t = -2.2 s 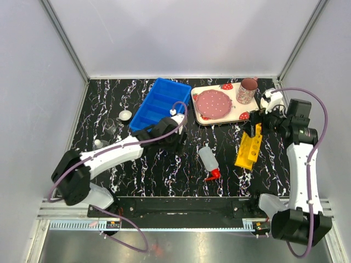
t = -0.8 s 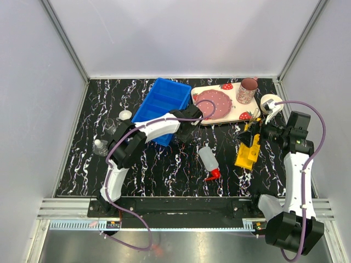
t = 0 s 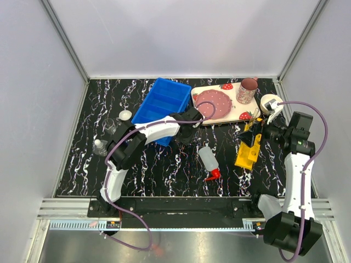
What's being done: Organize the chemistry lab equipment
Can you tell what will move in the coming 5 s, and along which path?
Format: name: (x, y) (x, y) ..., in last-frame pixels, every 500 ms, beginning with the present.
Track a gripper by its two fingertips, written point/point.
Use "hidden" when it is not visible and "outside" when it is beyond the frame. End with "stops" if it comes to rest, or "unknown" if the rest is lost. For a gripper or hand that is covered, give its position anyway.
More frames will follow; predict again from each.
clear glass test tube: (188, 135) (190, 137) (200, 141) (215, 145) (218, 147) (220, 148) (234, 146) (244, 140) (249, 134) stops
robot's left gripper: (183, 142)/(186, 144) (181, 147)/(183, 148) (193, 151)/(195, 152) (208, 158)/(210, 159) (212, 158)/(213, 160) (212, 157)/(214, 159) (184, 142)/(199, 152) (155, 154)/(171, 159) stops
robot's right gripper: (237, 135)/(249, 128) (236, 139)/(247, 130) (229, 143)/(237, 131) (223, 141)/(230, 138) (220, 140)/(224, 140) (220, 140)/(222, 140) (241, 135)/(243, 135) (253, 131)/(256, 130) (255, 127)/(258, 126) (255, 127)/(258, 126) (252, 129)/(254, 128)

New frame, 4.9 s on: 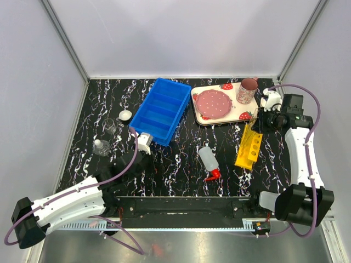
clear glass test tube: (182, 130) (182, 130) (182, 130) (182, 130) (182, 130) (182, 130) (182, 130) (187, 134) (199, 137) (214, 142) (218, 144)
robot's left gripper: (156, 156)/(171, 161) (158, 155)/(174, 161) (171, 144)/(188, 151) (180, 135)/(191, 141) (174, 132)/(183, 136) (175, 133)/(181, 136) (180, 137)/(182, 138) (178, 146)/(180, 147) (197, 146)/(198, 147) (209, 151)/(210, 152) (214, 152)/(215, 153)
robot's right gripper: (252, 129)/(255, 128) (249, 131)/(252, 131) (243, 138)/(254, 135) (243, 135)/(259, 130) (240, 136)/(254, 131) (241, 136)/(255, 131) (241, 136)/(255, 131) (242, 138)/(254, 128) (226, 143)/(234, 136) (221, 139)/(227, 138) (220, 138)/(223, 138)

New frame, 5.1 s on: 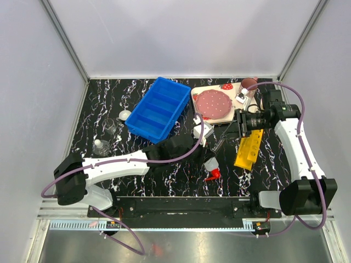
clear glass test tube: (219, 144) (220, 146) (229, 149) (242, 146) (244, 143) (244, 142) (244, 140) (246, 137) stops
wash bottle with red cap: (210, 163) (210, 163) (210, 163) (210, 163) (210, 163) (210, 163) (210, 163) (210, 163) (209, 163) (205, 162) (177, 144)
robot's left gripper: (214, 152)/(215, 153) (213, 151)/(217, 155) (191, 143)/(205, 154) (158, 149)/(173, 156) (154, 153)/(170, 159) (154, 153)/(170, 159) (165, 156)/(181, 159) (193, 161)/(211, 162) (197, 163)/(216, 160) (200, 164)/(210, 162) (177, 159)/(180, 159)
robot's right gripper: (220, 138)/(223, 138) (221, 139)/(223, 139) (235, 140)/(238, 139) (249, 138)/(252, 138) (250, 135)/(253, 134) (249, 138)/(252, 137) (245, 144)/(249, 143) (242, 144)/(260, 135) (246, 140)/(265, 135) stops

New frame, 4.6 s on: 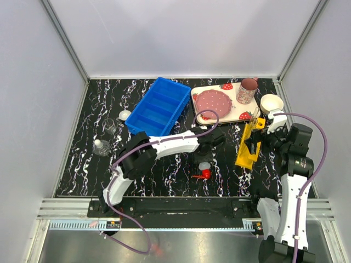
wash bottle with red cap: (204, 162) (169, 139) (147, 125) (149, 125) (148, 126) stops
small glass beaker: (110, 126) (110, 126) hidden hidden (110, 126) (110, 126) (110, 126) (110, 126) (111, 127) (117, 120) (138, 114)
robot's left gripper: (201, 163)/(206, 162) (170, 149)/(174, 149) (146, 125)/(149, 123) (147, 124)/(154, 116) (137, 119)/(148, 110) (115, 117)/(131, 112) (112, 122)/(124, 119) (113, 123)/(119, 122) (115, 125)/(115, 125) (111, 117)/(111, 117) (139, 110)/(139, 110)

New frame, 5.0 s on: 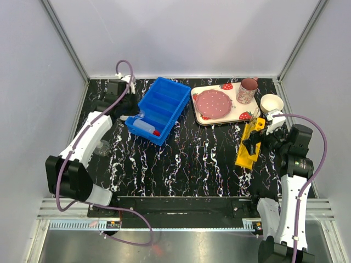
small glass beaker: (138, 114) (146, 115) (155, 116) (161, 117) stops
small white dish: (125, 115) hidden hidden hidden (125, 115) (125, 115) (125, 115) (125, 115) (125, 115) (124, 115) (115, 106)
robot's left gripper: (139, 110)/(139, 110) (159, 110)/(159, 110) (163, 112)/(163, 112) (162, 114)/(164, 114) (139, 103)/(150, 101) (115, 111)/(125, 101) (118, 120)/(125, 110) (118, 122)/(123, 115) (122, 121)/(124, 119) (122, 120)/(122, 120) (112, 109)/(112, 109)

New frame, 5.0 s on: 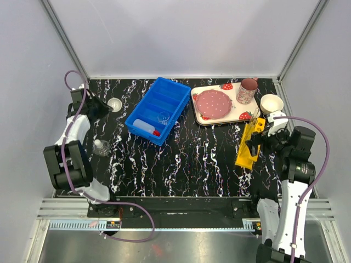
small white dish: (114, 105) (147, 107) (186, 126) (195, 131) (205, 136) (202, 121) (179, 102) (169, 100) (167, 105) (169, 106) (169, 107)
robot's left gripper: (112, 110)/(112, 109) (142, 109)/(142, 109) (187, 130)/(187, 130) (204, 136)/(204, 136) (203, 137)/(203, 137) (180, 132)/(197, 132) (117, 129)/(137, 127) (108, 138)/(129, 136) (108, 144)/(128, 139) (107, 147)/(126, 140) (96, 147)/(113, 136)
robot's right gripper: (247, 141)/(266, 134) (250, 134)/(270, 122) (226, 141)/(234, 132) (211, 144)/(217, 138) (211, 138)/(214, 136) (208, 123)/(208, 123) (183, 100)/(183, 100) (172, 100)/(172, 100) (170, 104)/(171, 104) (168, 108)/(175, 103) (174, 103)/(186, 91)

